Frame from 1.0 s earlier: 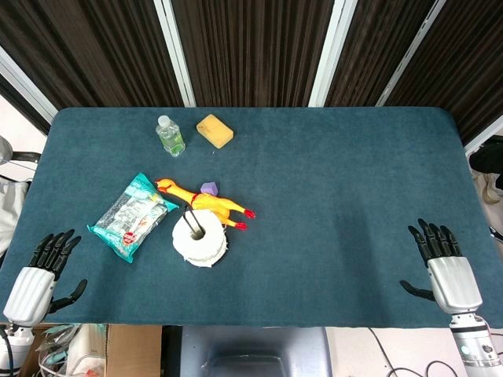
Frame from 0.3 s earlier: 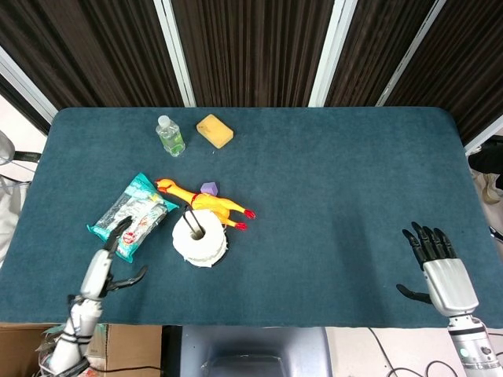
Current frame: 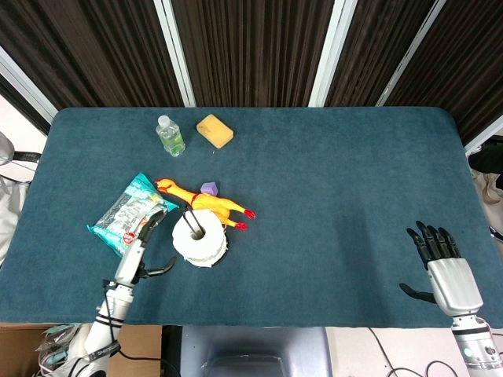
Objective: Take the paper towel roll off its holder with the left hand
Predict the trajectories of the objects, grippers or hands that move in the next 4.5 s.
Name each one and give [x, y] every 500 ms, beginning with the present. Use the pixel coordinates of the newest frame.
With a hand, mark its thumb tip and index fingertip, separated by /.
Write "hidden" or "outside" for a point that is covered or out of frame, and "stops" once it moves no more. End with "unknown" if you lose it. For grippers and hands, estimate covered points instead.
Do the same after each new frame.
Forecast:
white paper towel roll: [200, 238] [200, 238] [204, 236] [197, 223] [178, 196] [109, 198] [135, 244] [163, 265] [157, 265] [154, 266]
left robot hand: [174, 258]/[165, 212] [196, 259]/[183, 214] [204, 256]/[190, 210] [196, 244]/[184, 201] [177, 224]/[166, 177] [113, 230]/[94, 183] [136, 271]/[127, 230] [162, 288]/[159, 251] [155, 287]/[147, 242] [98, 297]/[94, 254]
right robot hand: [400, 284]/[407, 229] [403, 284]/[412, 229] [408, 284]/[419, 227] [408, 285]/[419, 229] [407, 288]/[416, 231] [405, 290]/[414, 233] [404, 290]/[413, 234] stops

